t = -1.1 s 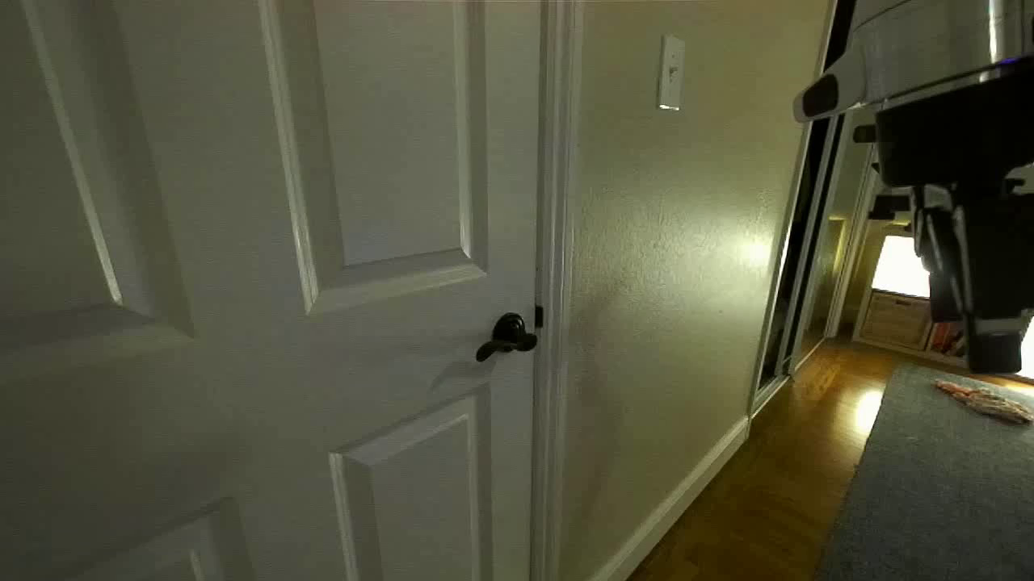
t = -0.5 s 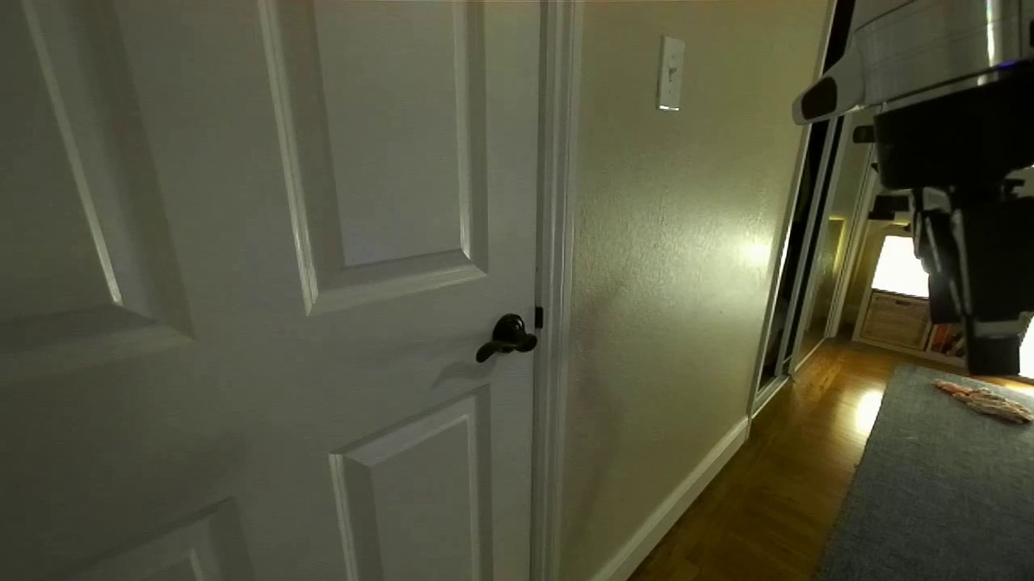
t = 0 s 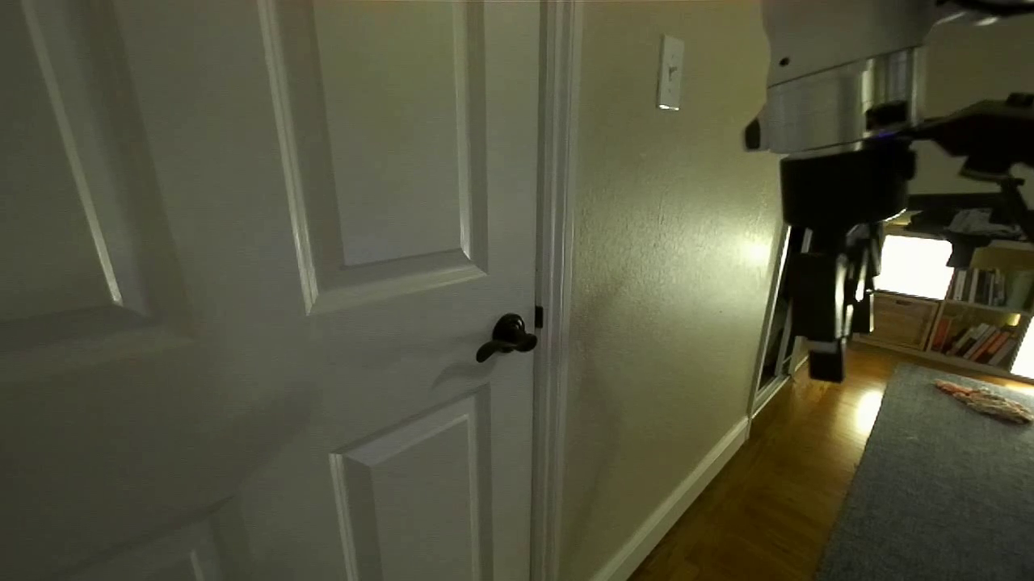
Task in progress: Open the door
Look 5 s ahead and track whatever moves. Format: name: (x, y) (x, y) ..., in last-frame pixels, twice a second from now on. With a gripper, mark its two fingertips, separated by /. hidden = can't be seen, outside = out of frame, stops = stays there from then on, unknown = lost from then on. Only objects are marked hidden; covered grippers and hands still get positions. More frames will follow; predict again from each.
gripper: (854, 331)/(829, 374) (714, 340)/(652, 357) (634, 321)/(570, 324) (586, 320)/(521, 312) (557, 334)/(495, 321) (528, 352)/(487, 339) (516, 357)/(480, 344) (508, 358)/(483, 349) (508, 362)/(483, 353) (512, 387)/(488, 380) (539, 422)/(514, 419)

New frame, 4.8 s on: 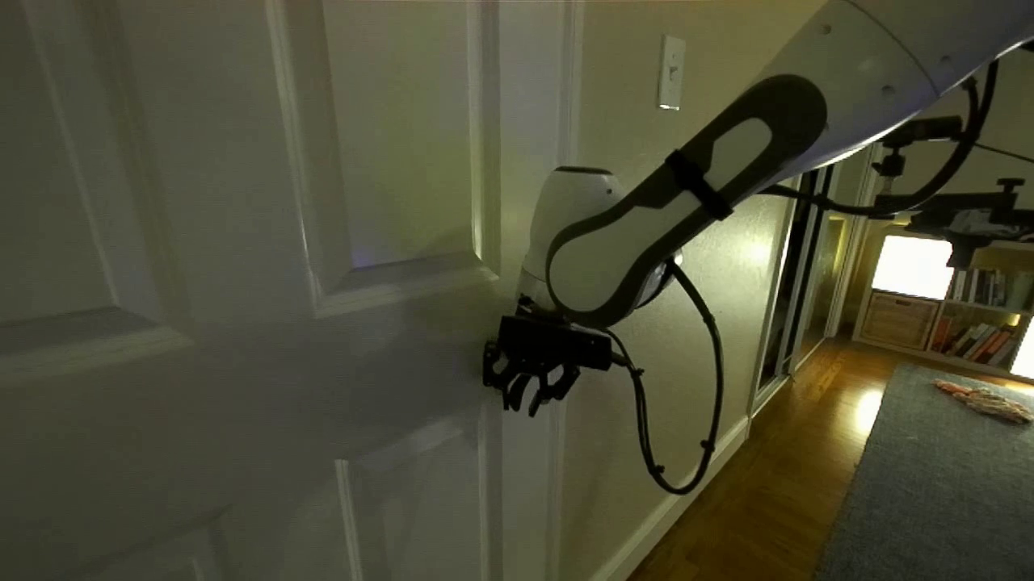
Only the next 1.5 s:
white panel door with black lever handle: (278, 292) (293, 297) (308, 302) (323, 307)
gripper: (530, 415)/(506, 410) (540, 434)/(527, 432) (560, 457)/(547, 456) (620, 480)/(599, 484)

